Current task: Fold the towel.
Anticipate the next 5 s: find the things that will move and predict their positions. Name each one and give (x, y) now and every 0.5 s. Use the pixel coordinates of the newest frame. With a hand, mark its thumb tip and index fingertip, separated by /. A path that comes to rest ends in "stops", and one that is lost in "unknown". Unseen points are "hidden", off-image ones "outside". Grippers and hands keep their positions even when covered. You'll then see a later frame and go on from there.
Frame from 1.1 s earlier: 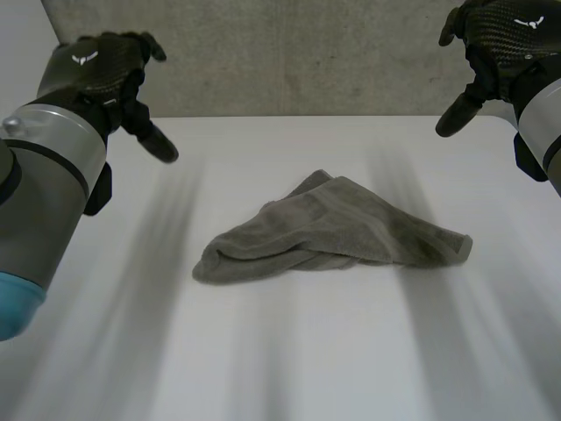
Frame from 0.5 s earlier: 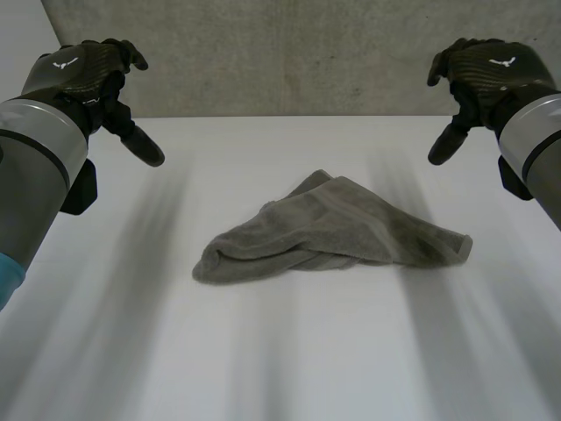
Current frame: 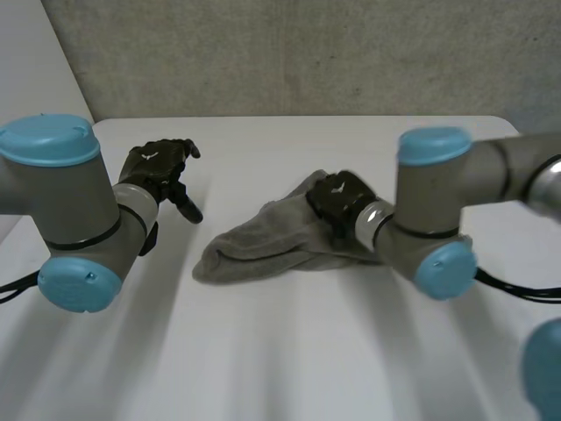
grey towel: (328, 231) (346, 270) (368, 311) (368, 311) (370, 305) (272, 4) (288, 225) (288, 235) (289, 237) (289, 237) (308, 239)
left robot hand: (198, 218)/(197, 155) (200, 225)/(200, 160) (222, 308)/(237, 246) (202, 339)/(223, 302) (217, 307)/(230, 276) outside (215, 271)/(225, 244) (224, 285)/(238, 253) (222, 288)/(234, 256) (212, 283)/(224, 253) (199, 260)/(217, 221)
right robot hand: (338, 240)/(316, 212) (365, 286)/(330, 254) (378, 277)/(334, 219) (350, 307)/(312, 260) (344, 264)/(319, 240) outside (357, 251)/(328, 222) (392, 287)/(366, 231) (429, 289)/(408, 230) (419, 270)/(401, 235) (456, 255)/(443, 227)

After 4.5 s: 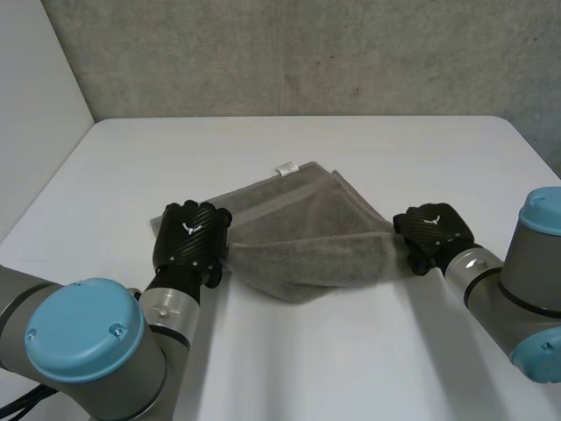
grey towel: (289, 237) (308, 239) (326, 242) (318, 223) (310, 204) (300, 169) (280, 68) (281, 155) (285, 196) (290, 214) (294, 232)
left robot hand: (212, 283)/(224, 253) (199, 260)/(217, 221) (186, 236)/(209, 190) (160, 189)/(180, 148) (134, 141)/(152, 106) (114, 103)/(129, 73) outside (157, 205)/(167, 182) (160, 206)/(173, 170) (165, 207)/(180, 154) (169, 209)/(188, 139)
right robot hand: (419, 270)/(401, 235) (456, 255)/(443, 227) (493, 240)/(485, 219) (498, 204)/(482, 179) (503, 168)/(478, 138) (508, 139)/(476, 105) outside (411, 211)/(388, 183) (415, 212)/(391, 178) (421, 214)/(395, 170) (426, 215)/(399, 163)

